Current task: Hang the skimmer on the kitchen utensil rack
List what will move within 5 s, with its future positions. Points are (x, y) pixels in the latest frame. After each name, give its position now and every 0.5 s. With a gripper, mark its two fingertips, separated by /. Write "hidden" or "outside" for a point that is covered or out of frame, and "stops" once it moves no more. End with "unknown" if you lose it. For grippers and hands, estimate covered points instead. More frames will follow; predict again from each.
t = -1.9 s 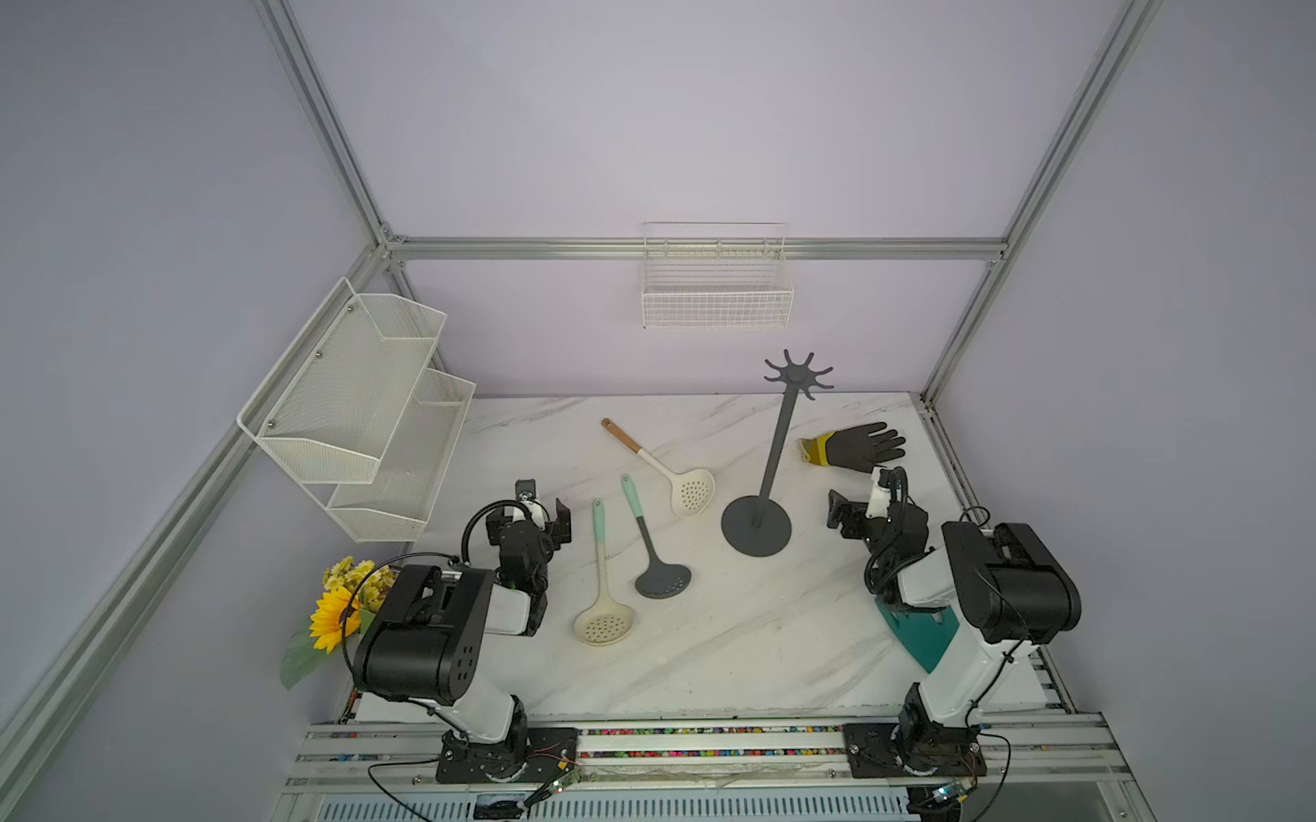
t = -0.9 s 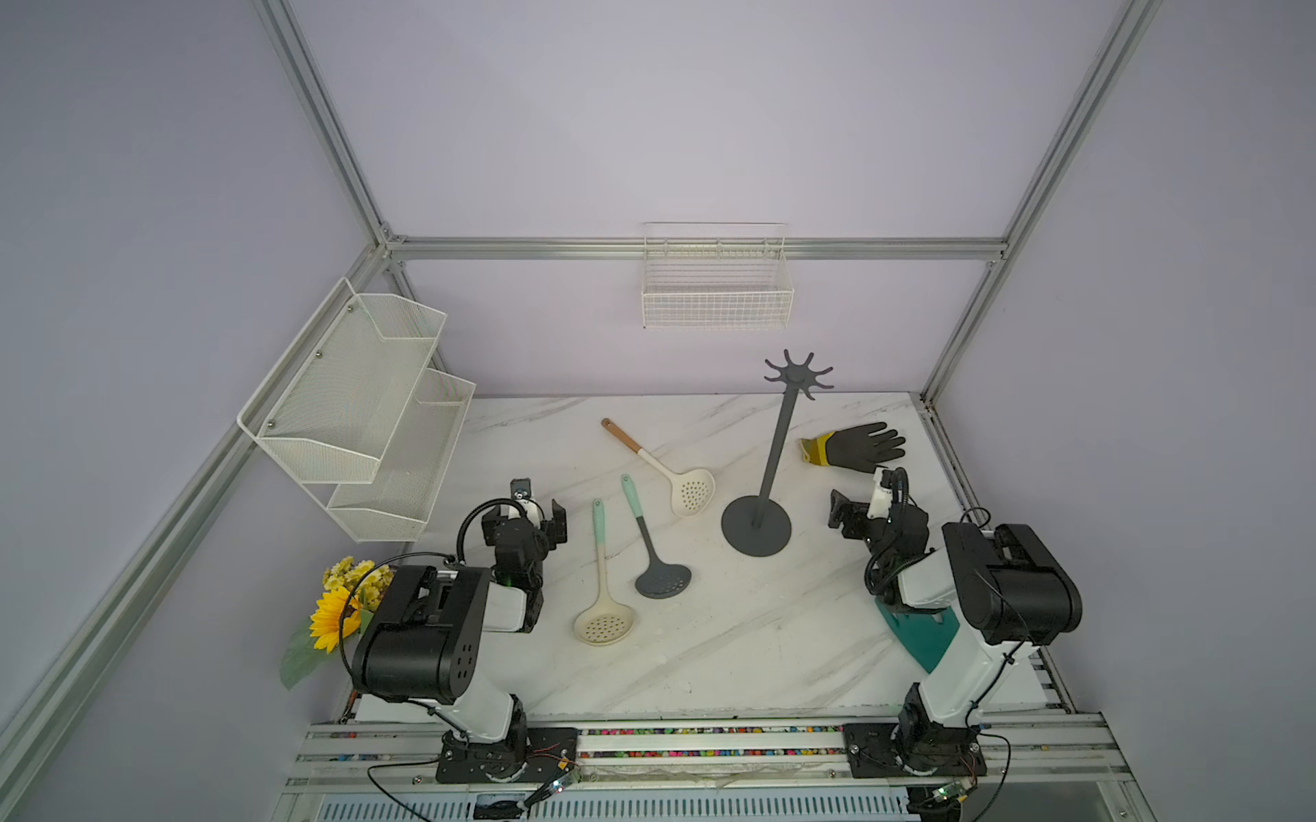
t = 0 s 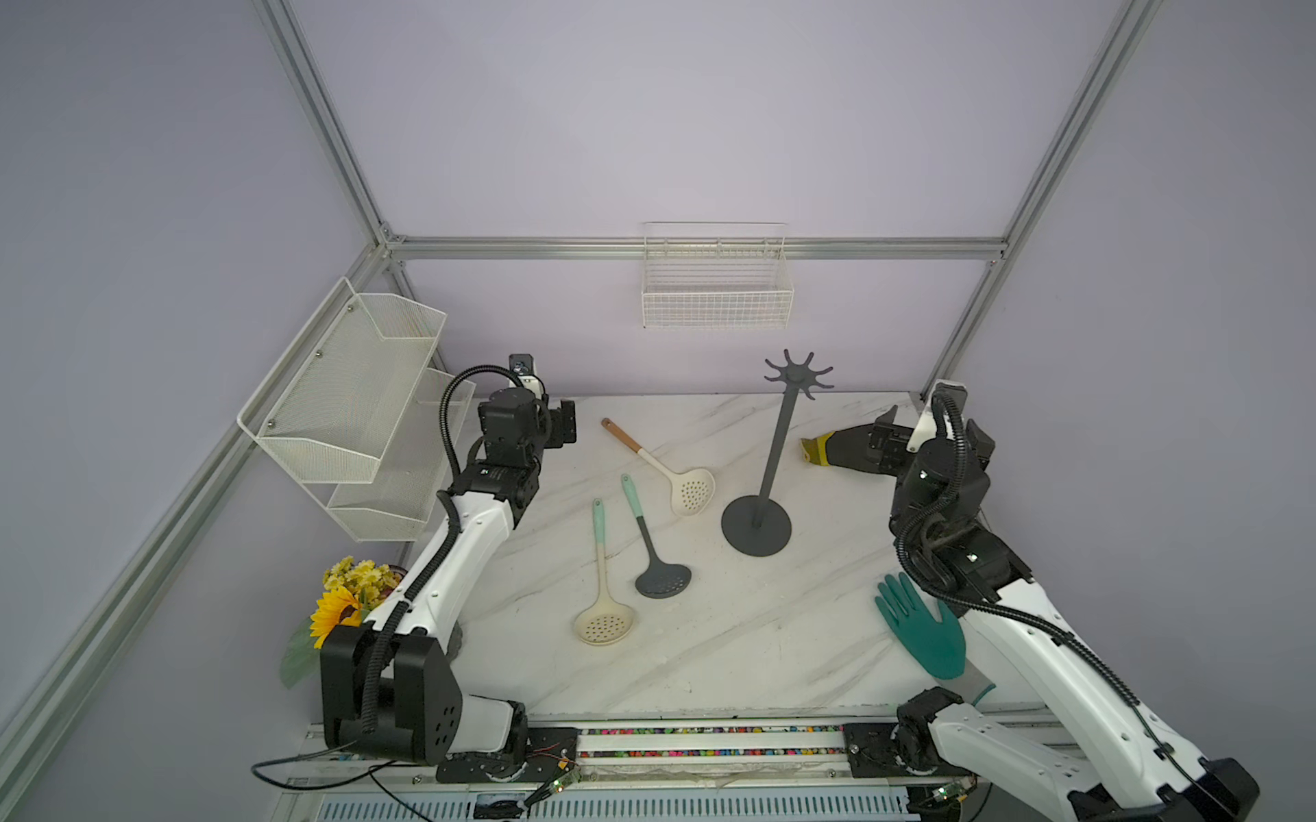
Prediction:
grey skimmer with mint handle: (654, 551) (654, 551) (654, 551) (654, 551) (654, 551) (655, 551) (655, 551) (657, 541) (668, 520) (682, 506) (691, 493)
left gripper: (496, 407)/(570, 403) (512, 415)/(582, 411) (507, 421)/(572, 417) (504, 426)/(563, 422) (504, 428)/(562, 424) (505, 432)/(563, 428) stops
right gripper: (874, 423)/(958, 419) (718, 479)/(796, 442) (674, 497)/(730, 473) (639, 518)/(674, 505) (638, 544)/(665, 536) (638, 541)/(659, 535) (639, 538)/(653, 533) (642, 528)/(653, 524) (644, 513)/(652, 508) (649, 501)/(657, 496) (662, 487)/(668, 479)

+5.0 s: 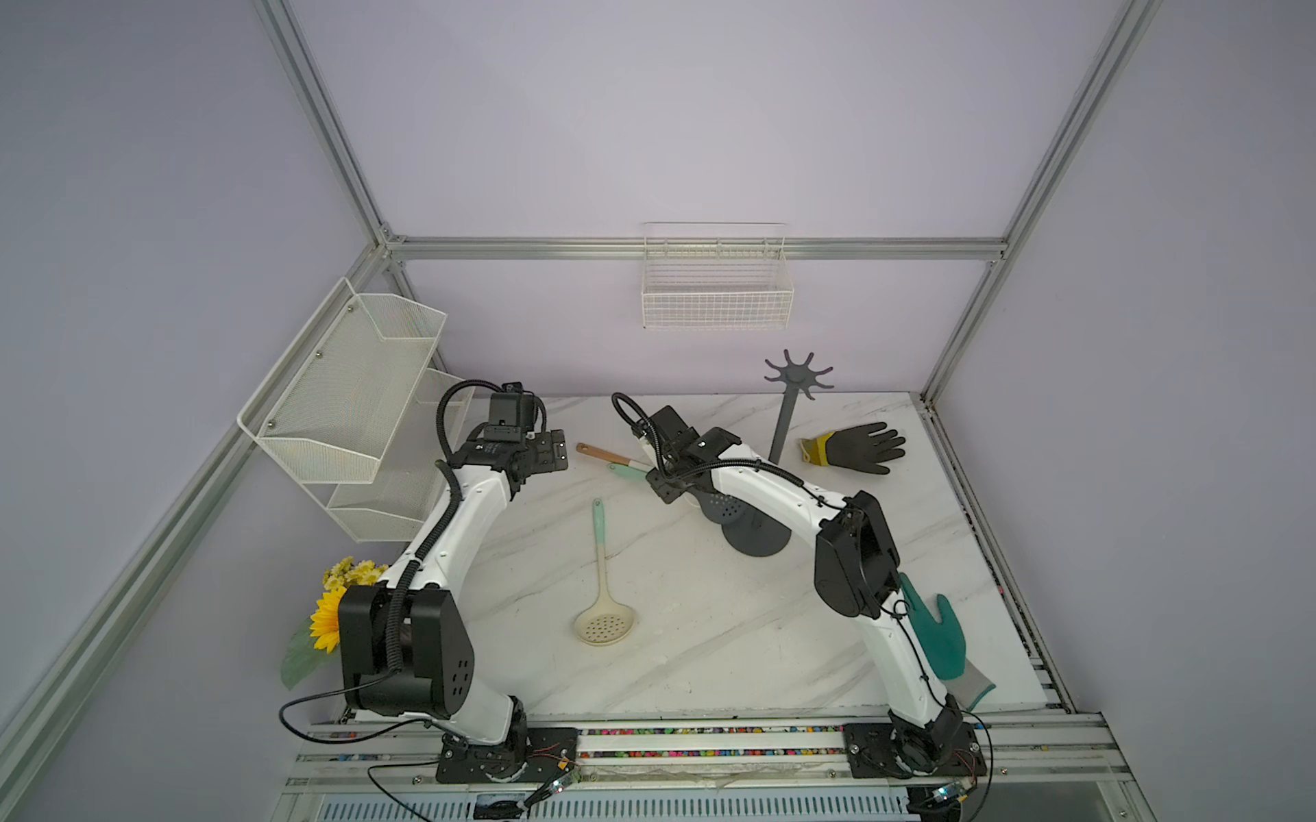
grey skimmer with mint handle: (691, 493) (691, 481) (693, 483) (698, 475) (707, 460) (734, 466) (721, 526) (708, 586) (697, 616) (718, 602) (716, 610)
left gripper: (506, 440)/(565, 438) (506, 440)/(563, 438) (506, 440)/(563, 438) (507, 440)/(565, 438) (509, 442)/(567, 438) (543, 444)/(586, 436) (555, 446)/(590, 436) (567, 447)/(595, 436) stops
right gripper: (662, 487)/(668, 479) (666, 481)/(672, 475) (668, 483)/(674, 475) (678, 477)/(684, 469) (693, 462)/(699, 456) (728, 471)/(734, 462) (712, 526)/(718, 518) (695, 582)/(701, 574) (681, 610)/(687, 602) (670, 592)/(697, 592) (674, 610)/(701, 619)

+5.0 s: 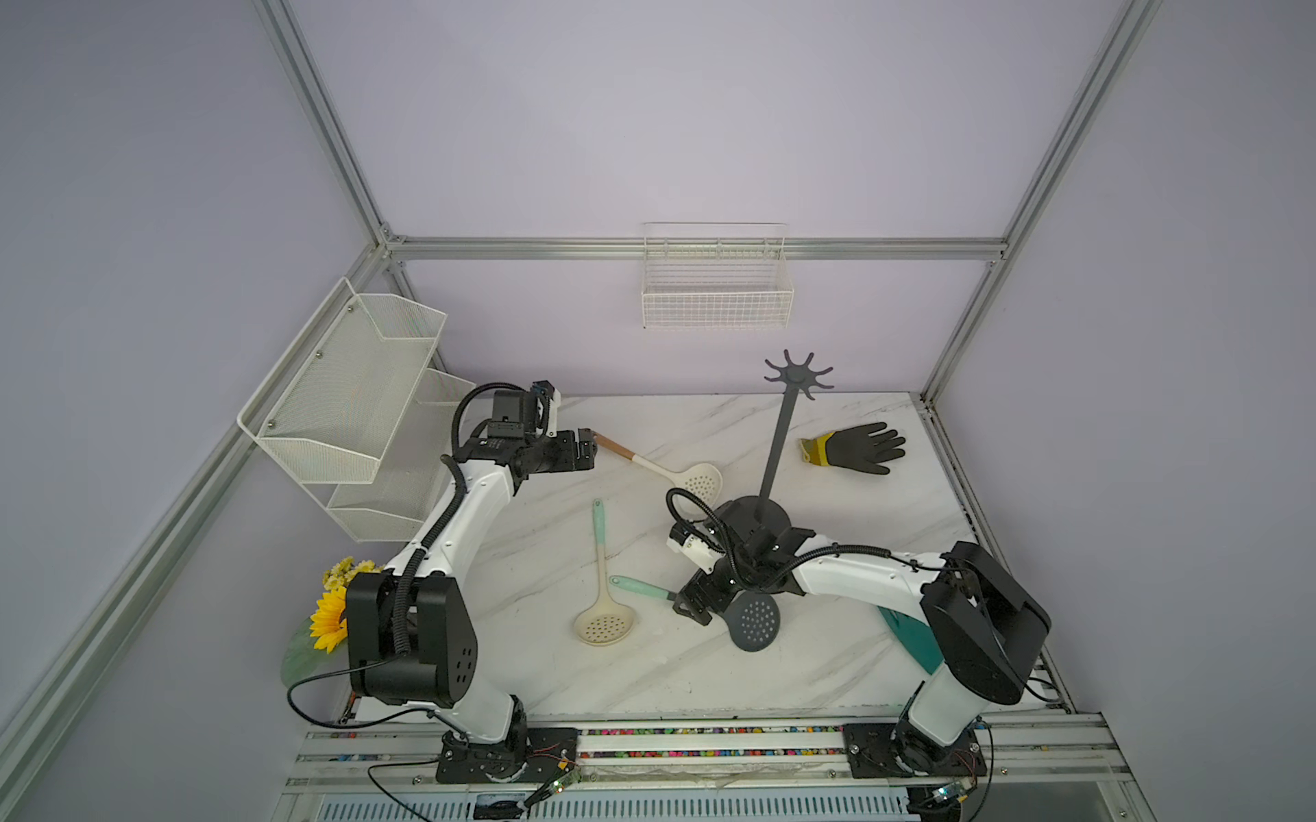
grey skimmer with mint handle: (716, 610) (716, 603) (716, 602) (716, 605) (716, 608) (700, 607) (683, 605) (674, 596) (669, 604) stops
left gripper: (572, 450)/(596, 438) (573, 452)/(596, 439) (574, 453)/(597, 441) (575, 453)/(598, 442) (576, 454)/(598, 444) (585, 457)/(606, 445) (595, 460)/(614, 447) (583, 457)/(607, 445) (548, 450)/(589, 443) (526, 448)/(575, 444) (524, 448)/(574, 444)
right gripper: (674, 610)/(701, 619) (673, 603)/(697, 614) (670, 601)/(692, 612) (666, 603)/(687, 611) (662, 604)/(683, 610) (673, 578)/(704, 594) (686, 549)/(727, 576) (677, 554)/(722, 579) (649, 594)/(685, 607) (639, 603)/(669, 609) (639, 597)/(661, 598)

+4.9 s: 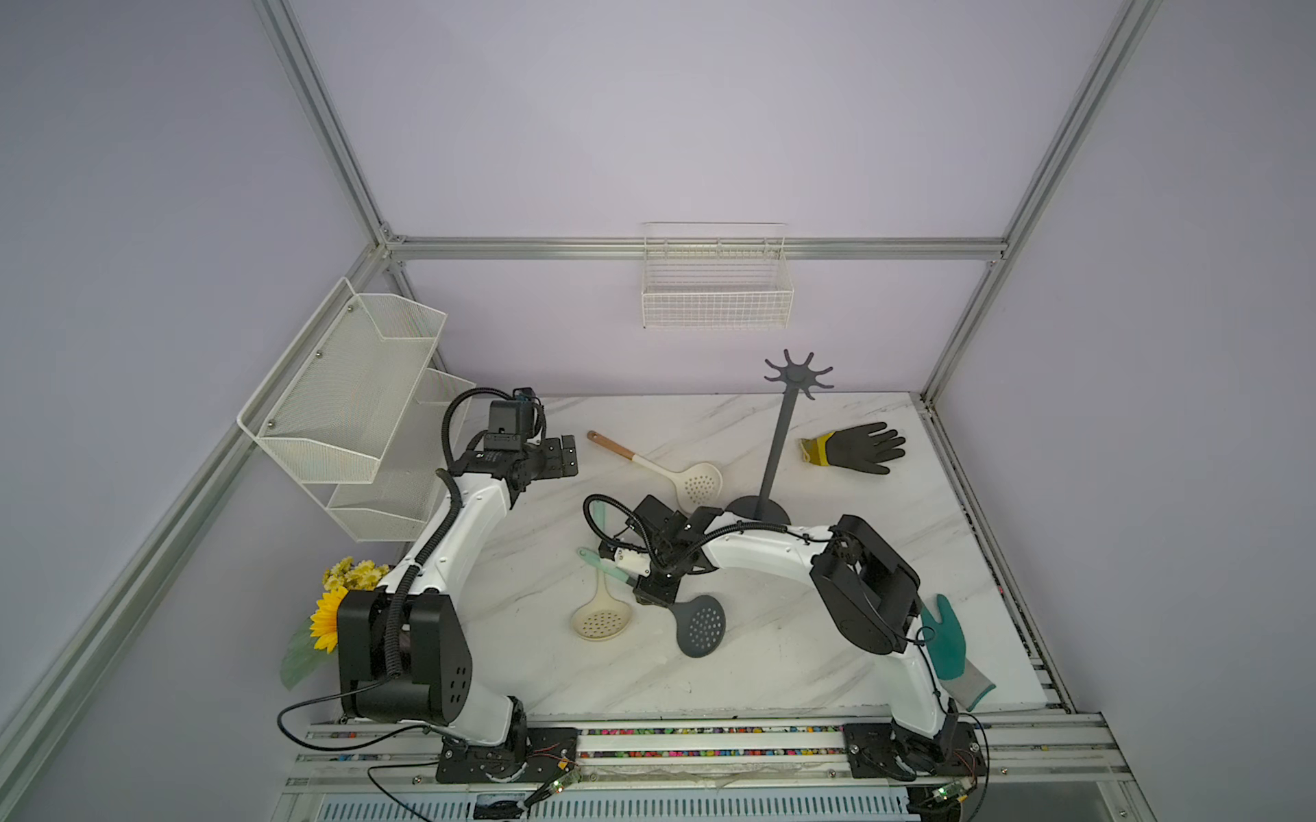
grey skimmer with mint handle: (668, 606) (670, 599) (672, 593) (681, 574) (712, 543) (763, 514) (800, 500) (806, 499) (806, 499) (802, 520) (796, 537)
left gripper: (524, 448)/(574, 444) (524, 448)/(574, 444) (524, 448)/(574, 444) (526, 448)/(575, 444) (567, 458)/(600, 450) (636, 481)/(655, 466) (708, 505)/(727, 484) (748, 503)/(769, 481) (769, 495)/(786, 481) (765, 489)/(780, 478) (759, 490)/(774, 480)
right gripper: (637, 598)/(662, 600) (643, 594)/(658, 590) (647, 585)/(657, 580) (661, 554)/(670, 549) (700, 516)/(706, 508) (758, 482)/(762, 474) (797, 466)/(801, 458) (802, 464)/(806, 456) (802, 464)/(806, 456) (798, 482)/(800, 474) (792, 498)/(794, 490)

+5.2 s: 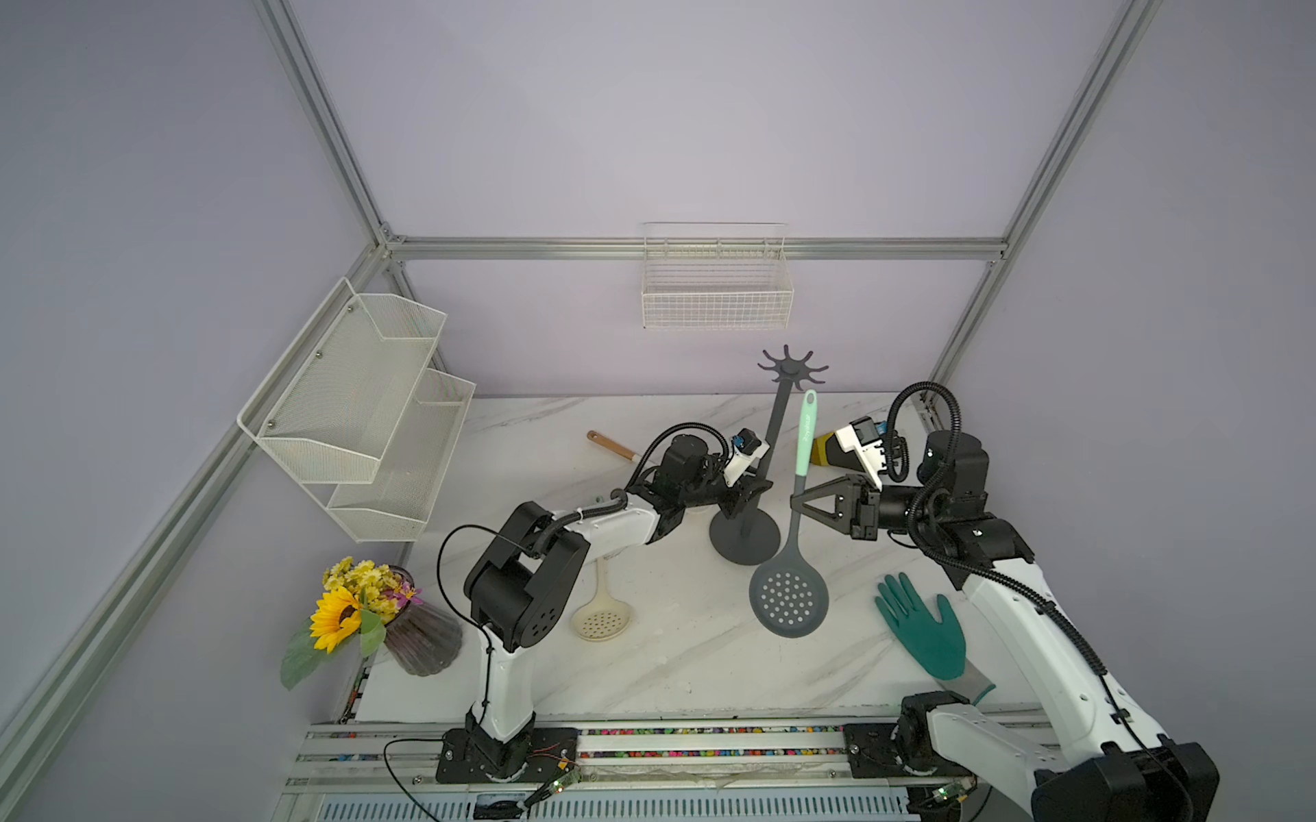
grey skimmer with mint handle: (794, 543) (790, 540) (788, 529) (789, 538) (786, 540) (781, 534) (781, 529) (781, 528) (788, 533) (786, 521) (776, 505)
left gripper: (757, 491)/(771, 483) (744, 508)/(755, 497) (739, 513)/(749, 503) stops
right gripper: (790, 503)/(792, 495) (786, 499)/(787, 491) (784, 490)/(786, 482) (785, 497)/(787, 489) (782, 499)/(784, 491) (779, 495)/(781, 487) (779, 490)/(781, 482) (779, 489)/(781, 481) (784, 492)/(786, 484) (780, 482)/(782, 476) (777, 475)/(779, 467)

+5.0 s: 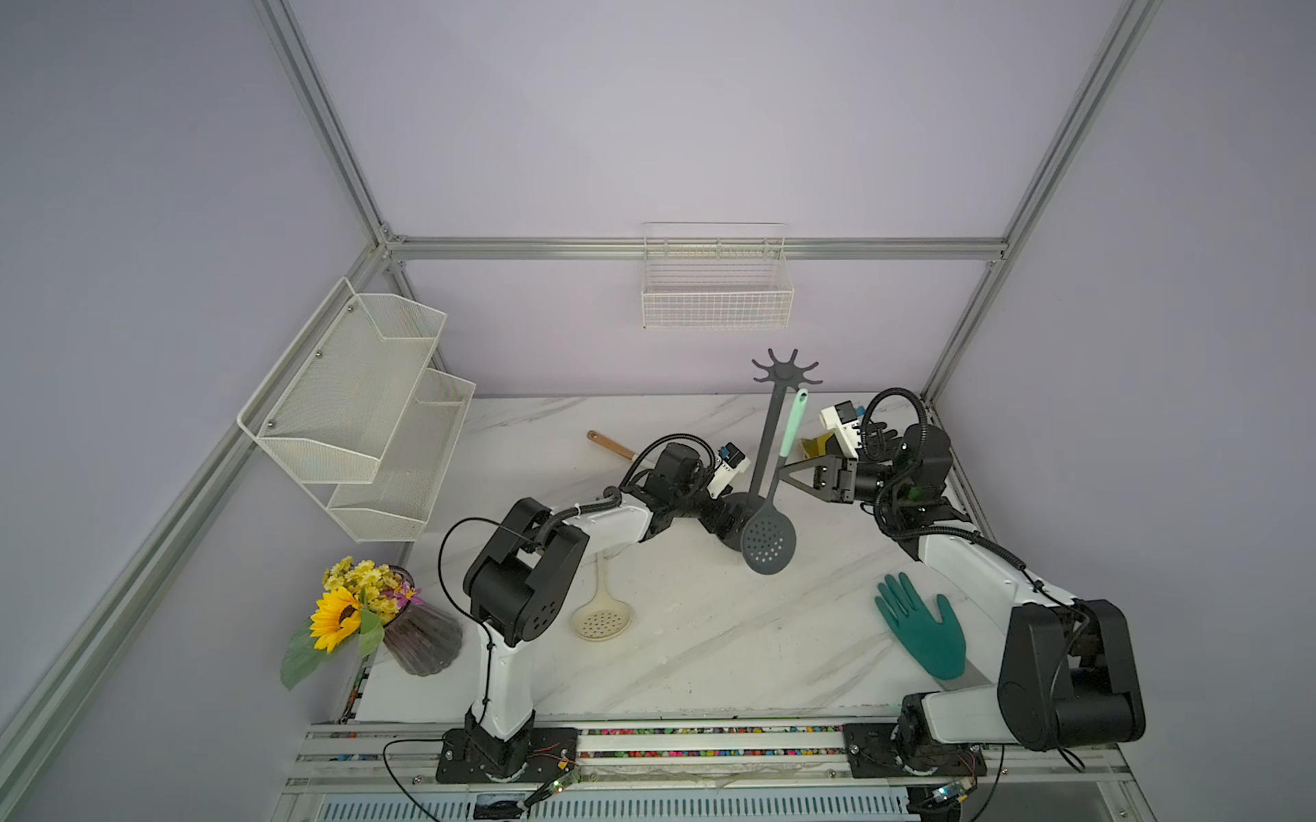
grey skimmer with mint handle: (775, 503) (781, 477) (778, 484) (781, 477) (780, 477) (787, 418) stops
left gripper: (736, 522)/(748, 512) (736, 524)/(748, 514) (736, 512)/(750, 501) (734, 517)/(749, 507) (738, 511)/(751, 501) (743, 508)/(755, 497) (749, 509)/(761, 499) (756, 509)/(769, 499) (757, 524)/(772, 512) (741, 553)/(761, 533) (713, 553)/(732, 521)
right gripper: (777, 475)/(779, 466) (794, 454)/(796, 442) (815, 459)/(820, 439) (816, 462)/(829, 436) (812, 460)/(829, 436) (810, 460)/(829, 436) (813, 461)/(829, 436) (816, 466)/(834, 443) (817, 472)/(847, 452) (800, 489)/(837, 469) (726, 534)/(759, 518)

